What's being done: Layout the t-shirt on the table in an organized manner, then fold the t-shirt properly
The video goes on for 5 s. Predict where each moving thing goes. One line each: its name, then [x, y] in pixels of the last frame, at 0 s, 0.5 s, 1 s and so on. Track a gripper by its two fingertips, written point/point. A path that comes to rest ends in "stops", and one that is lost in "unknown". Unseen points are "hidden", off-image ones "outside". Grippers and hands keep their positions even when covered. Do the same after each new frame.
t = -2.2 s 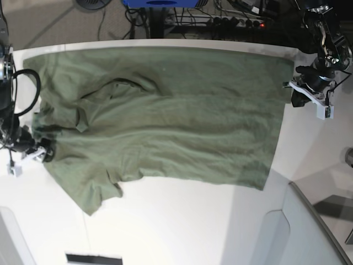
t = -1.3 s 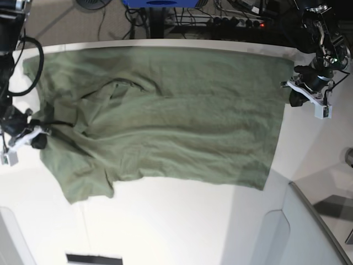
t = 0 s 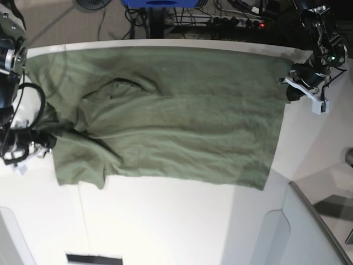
robot's left gripper: [291, 99]/[290, 99] [290, 99]/[290, 99] [289, 96]/[289, 96] [289, 95]/[289, 95] [289, 95]/[289, 95] [289, 96]/[289, 96] [288, 96]/[288, 96] [288, 96]/[288, 96] [288, 96]/[288, 96] [286, 91]/[286, 91] [287, 98]/[287, 98]
robot's right gripper: [55, 149]/[43, 143] [65, 141]/[53, 135] [58, 155]/[57, 154] [57, 161]/[56, 160] [84, 130]/[66, 126] [70, 142]/[51, 132] [71, 148]/[51, 140] [64, 141]/[60, 139] [70, 150]/[51, 140] [63, 139]/[58, 137] [59, 148]/[58, 147]

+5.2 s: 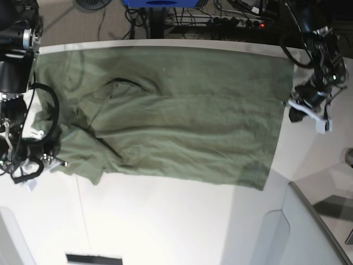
green t-shirt: [163, 113] [163, 113] [163, 113] [162, 111] [161, 107] [160, 104] [160, 104] [160, 104] [160, 104] [161, 108] [162, 115]
robot's left gripper: [292, 123]/[292, 123] [288, 145]/[268, 151] [275, 148]/[265, 152] [279, 146]/[278, 146] [280, 117]/[279, 117] [301, 139]/[290, 141] [289, 148]/[274, 154] [289, 150]/[271, 158] [274, 153]/[273, 153] [280, 183]/[279, 184] [280, 193]/[279, 193]
robot's right gripper: [59, 153]/[58, 152] [60, 146]/[59, 146] [63, 146]/[62, 146] [61, 146]/[61, 146] [61, 146]/[61, 146] [62, 145]/[61, 145] [61, 145]/[60, 144] [61, 145]/[60, 144] [61, 145]/[60, 144] [59, 154]/[59, 154] [58, 177]/[57, 177]

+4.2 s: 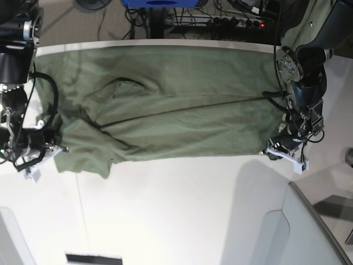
green t-shirt: [160, 104] [161, 111] [162, 116] [163, 117] [164, 117] [164, 115] stops
robot's left gripper: [273, 157]/[272, 157] [277, 186]/[276, 187] [284, 201]/[284, 201] [289, 195]/[288, 195] [287, 186]/[286, 186] [278, 151]/[277, 151] stops
robot's right gripper: [61, 145]/[60, 144] [53, 167]/[52, 167] [57, 179]/[56, 179] [72, 180]/[71, 180] [84, 182]/[84, 182] [88, 160]/[77, 163] [62, 189]/[40, 189] [78, 199]/[60, 187] [74, 189]/[63, 180] [74, 183]/[65, 176] [72, 178]/[71, 177]

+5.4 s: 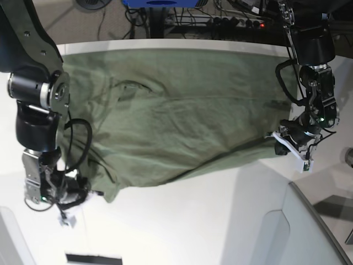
robot's left gripper: [279, 152]/[278, 152] [284, 154]/[283, 154] [291, 168]/[291, 168] [292, 173]/[291, 173] [291, 176]/[290, 176] [290, 176]/[289, 176] [289, 176]/[289, 176] [289, 172]/[288, 172] [287, 159]/[287, 159] [285, 140]/[284, 140] [276, 135]/[275, 135]
robot's right gripper: [90, 194]/[89, 194] [85, 204]/[85, 204] [64, 207]/[63, 207] [65, 196]/[64, 196] [70, 199]/[70, 199] [70, 201]/[70, 201] [71, 203]/[70, 203] [70, 202]/[69, 202] [74, 189]/[73, 189] [72, 176]/[71, 176] [79, 158]/[65, 159]

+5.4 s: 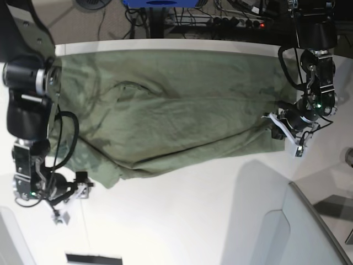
robot's left gripper: [276, 137]/[275, 137] [276, 136]/[275, 135] [276, 135]/[275, 135] [276, 135]/[275, 135] [276, 135]/[275, 135] [278, 149]/[277, 149] [280, 161]/[279, 161] [281, 165]/[281, 165] [280, 156]/[279, 156] [273, 133]/[272, 132] [278, 132]/[277, 132]
robot's right gripper: [89, 189]/[69, 189] [96, 180]/[77, 179] [77, 172]/[59, 170] [72, 168]/[61, 167] [65, 178]/[65, 178] [66, 193]/[65, 193] [75, 228]/[74, 228] [94, 239]/[93, 239] [73, 216]/[73, 216] [66, 192]/[66, 192] [62, 167]/[61, 167]

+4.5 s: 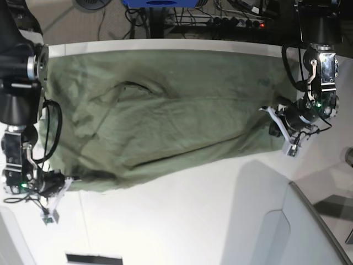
green t-shirt: [159, 112] [162, 109] [163, 107] [165, 104] [165, 102] [166, 101] stops
robot's left gripper: [273, 133]/[272, 132] [278, 132]/[277, 132] [282, 133]/[281, 133] [280, 122]/[279, 121] [280, 124]/[280, 124] [282, 127]/[281, 127] [281, 122]/[280, 122] [285, 124]/[284, 124] [283, 115]/[282, 115] [282, 114]/[281, 113] [282, 110]/[282, 110]
robot's right gripper: [66, 192]/[66, 192] [62, 167]/[61, 167] [48, 151]/[48, 151] [52, 136]/[51, 136] [54, 125]/[54, 125] [61, 116]/[60, 116] [63, 109]/[63, 109] [65, 102]/[65, 102] [70, 96]/[69, 96] [70, 95]/[69, 95] [72, 92]/[71, 92]

